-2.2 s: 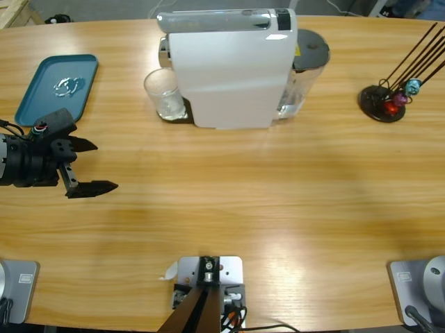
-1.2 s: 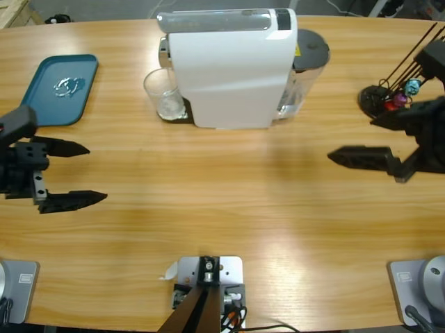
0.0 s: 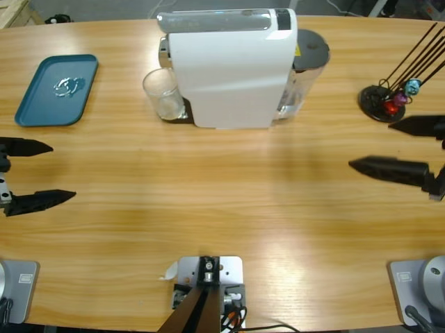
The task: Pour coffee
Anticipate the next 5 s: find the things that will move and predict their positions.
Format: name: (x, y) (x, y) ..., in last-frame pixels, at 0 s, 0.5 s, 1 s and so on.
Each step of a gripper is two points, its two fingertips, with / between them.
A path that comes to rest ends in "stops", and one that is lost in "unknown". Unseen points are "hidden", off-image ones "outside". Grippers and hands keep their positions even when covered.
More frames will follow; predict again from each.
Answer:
robot's left gripper: (33, 144)/(52, 191) (7, 132)/(27, 177) (24, 89)/(43, 131) (34, 99)/(53, 141) (37, 107)/(56, 150) (38, 109)/(57, 152) (41, 110)/(60, 152) (43, 115)/(62, 157) (44, 117)/(63, 158) (48, 116)/(64, 159) (49, 114)/(67, 156)
robot's right gripper: (365, 162)/(404, 125) (379, 129)/(428, 91) (375, 136)/(422, 100) (373, 134)/(421, 100) (367, 137)/(416, 108) stops

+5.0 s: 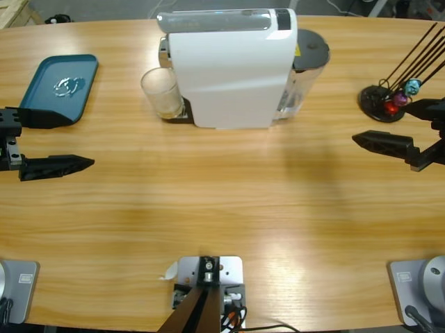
robot's left gripper: (49, 114)/(67, 156) (52, 114)/(70, 156) (53, 114)/(70, 156) (54, 114)/(72, 155) (54, 114)/(72, 155) (56, 115)/(73, 156) (56, 115)/(73, 156) stops

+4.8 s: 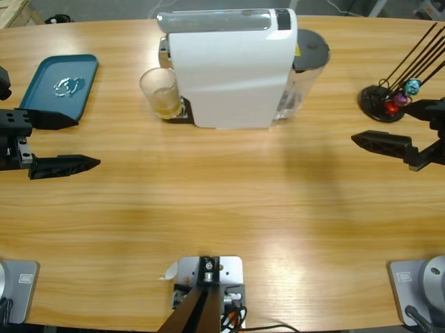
robot's left gripper: (57, 116)/(75, 157) (59, 118)/(77, 158) (60, 122)/(77, 162) (60, 123)/(75, 163) (57, 114)/(71, 152) (61, 102)/(76, 137) (61, 108)/(76, 142) (53, 107)/(68, 143) (50, 92)/(69, 132) (89, 76)/(109, 115) (118, 71)/(137, 105)
robot's right gripper: (364, 138)/(413, 110) (357, 142)/(405, 113) (356, 142)/(404, 114) (356, 143)/(404, 114) (350, 152)/(395, 119) (349, 152)/(394, 119) (347, 153)/(392, 119) (347, 156)/(392, 122) stops

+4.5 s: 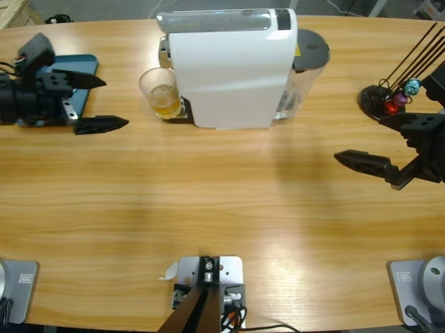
clear glass cup: (161, 93) (161, 93) (161, 93) (161, 93) (163, 95) (142, 91) (84, 76) (51, 77) stops
robot's left gripper: (89, 76)/(109, 115) (118, 71)/(137, 105) (135, 56)/(153, 88) (149, 62)/(163, 89) (157, 75)/(160, 81) (154, 77)/(154, 77) (60, 46)/(60, 46) (35, 71)/(35, 71) (21, 62)/(52, 68) outside/(16, 60) (41, 115)/(60, 147)
robot's right gripper: (347, 156)/(391, 123) (347, 157)/(391, 123) (346, 157)/(390, 123) (346, 156)/(391, 123) (346, 156)/(391, 123) (347, 155)/(392, 122) (348, 154)/(393, 121) (348, 154)/(393, 121) (348, 154)/(393, 121) (349, 154)/(394, 121) (353, 146)/(401, 116)

